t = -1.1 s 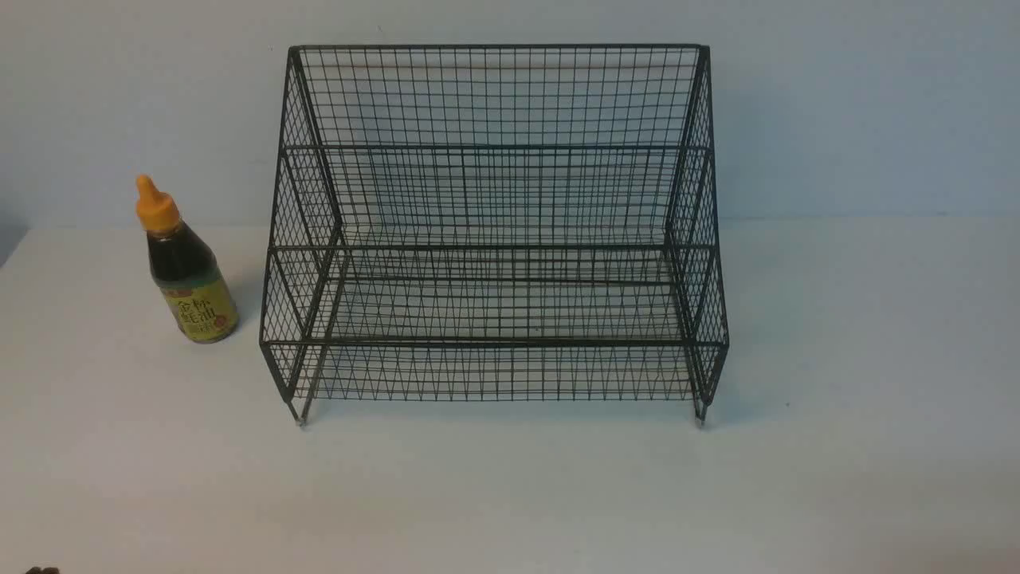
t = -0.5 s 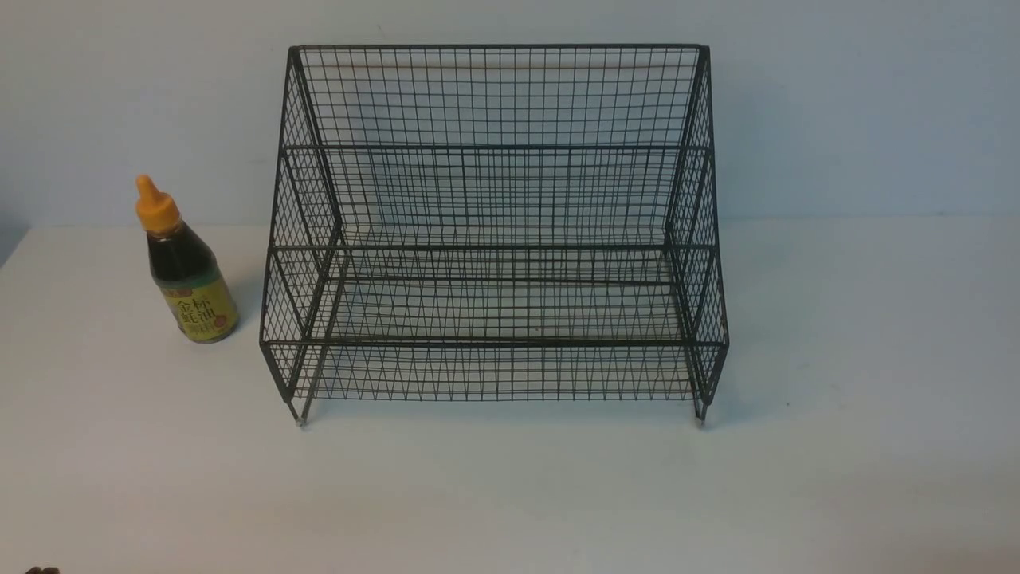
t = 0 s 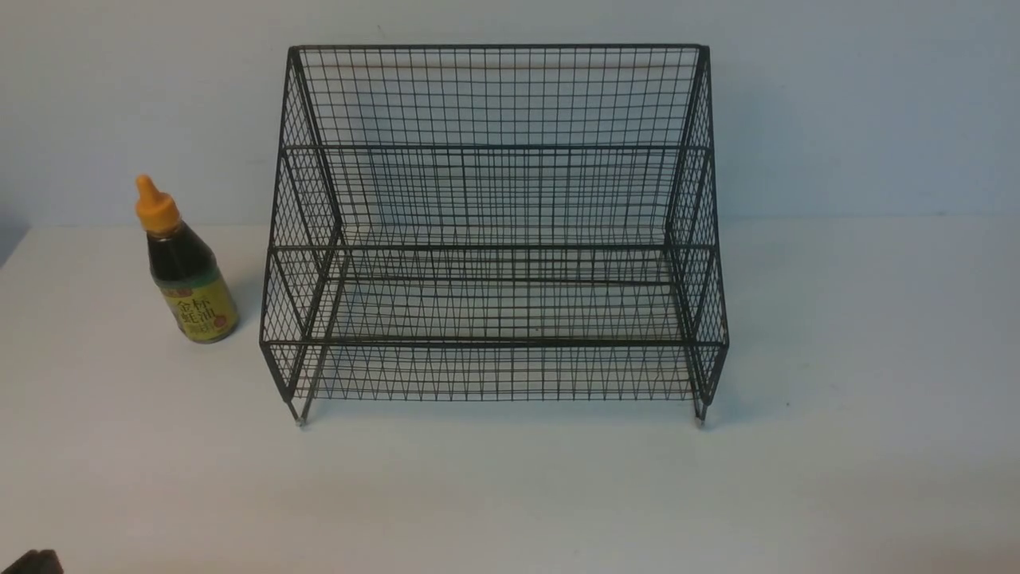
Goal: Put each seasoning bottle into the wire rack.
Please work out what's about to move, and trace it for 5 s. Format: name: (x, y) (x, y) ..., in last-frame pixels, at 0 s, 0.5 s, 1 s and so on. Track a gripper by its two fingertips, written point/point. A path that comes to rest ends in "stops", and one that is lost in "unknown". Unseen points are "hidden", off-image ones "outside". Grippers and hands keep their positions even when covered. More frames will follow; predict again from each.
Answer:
dark sauce bottle with orange cap: (188, 274) (188, 274) (188, 274) (188, 274) (188, 274) (181, 276) (131, 218) (202, 187) (359, 215) (408, 252) (415, 303)
robot's left gripper: (40, 571)/(40, 571) outside (19, 225)/(45, 223) (41, 175)/(111, 161) (110, 154)/(172, 146) (135, 198)/(187, 191) (109, 150)/(145, 148) outside (368, 78)/(408, 86) (413, 154)/(448, 162) (414, 228)/(447, 237)

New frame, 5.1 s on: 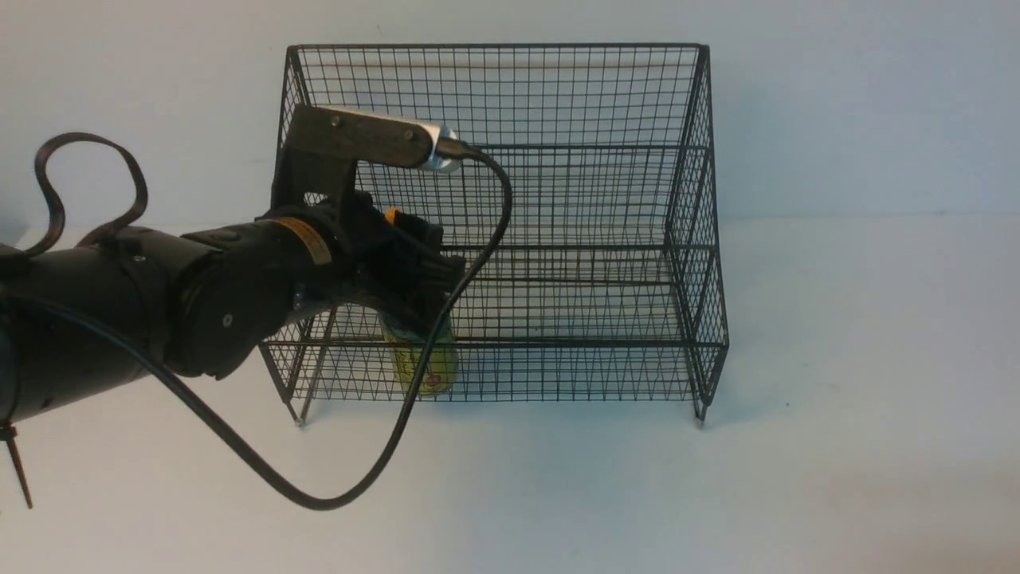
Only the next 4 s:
robot's left gripper: (414, 232)/(447, 239) (399, 234)/(456, 241) (320, 174)/(358, 181) outside outside outside outside stops

